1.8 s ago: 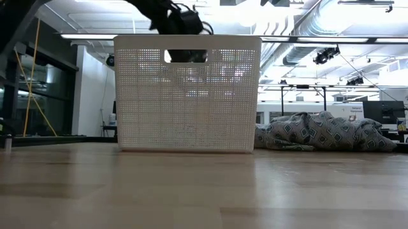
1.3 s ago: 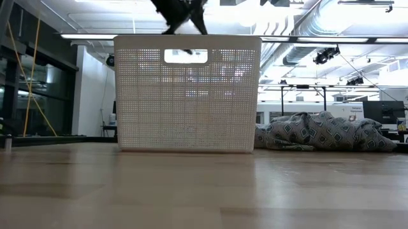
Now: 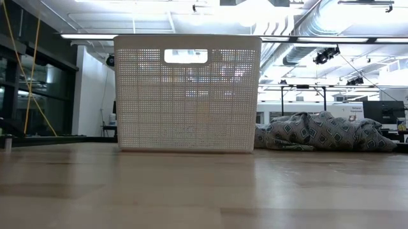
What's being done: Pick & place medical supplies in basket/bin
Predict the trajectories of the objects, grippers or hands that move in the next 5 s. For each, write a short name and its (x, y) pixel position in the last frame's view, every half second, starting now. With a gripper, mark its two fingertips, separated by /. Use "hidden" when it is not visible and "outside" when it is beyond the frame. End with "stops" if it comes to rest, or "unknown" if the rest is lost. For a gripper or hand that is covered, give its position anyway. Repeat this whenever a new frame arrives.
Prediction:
robot's left gripper: outside outside outside outside outside outside (90, 10)/outside (88, 19)/outside (92, 31)/outside (93, 37)/outside (94, 37)/outside
robot's right gripper: outside outside outside outside outside outside outside outside outside/(370, 18) (356, 5)/(346, 27) (343, 14)/(336, 35)

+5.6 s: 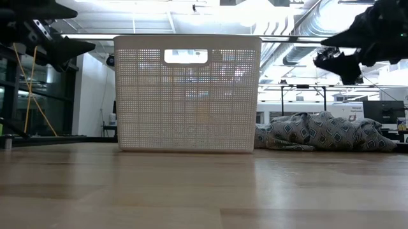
robot's left gripper: (93, 38)/(71, 0) (95, 39)/(75, 5) (95, 58)/(75, 29) (97, 62)/(82, 36) stops

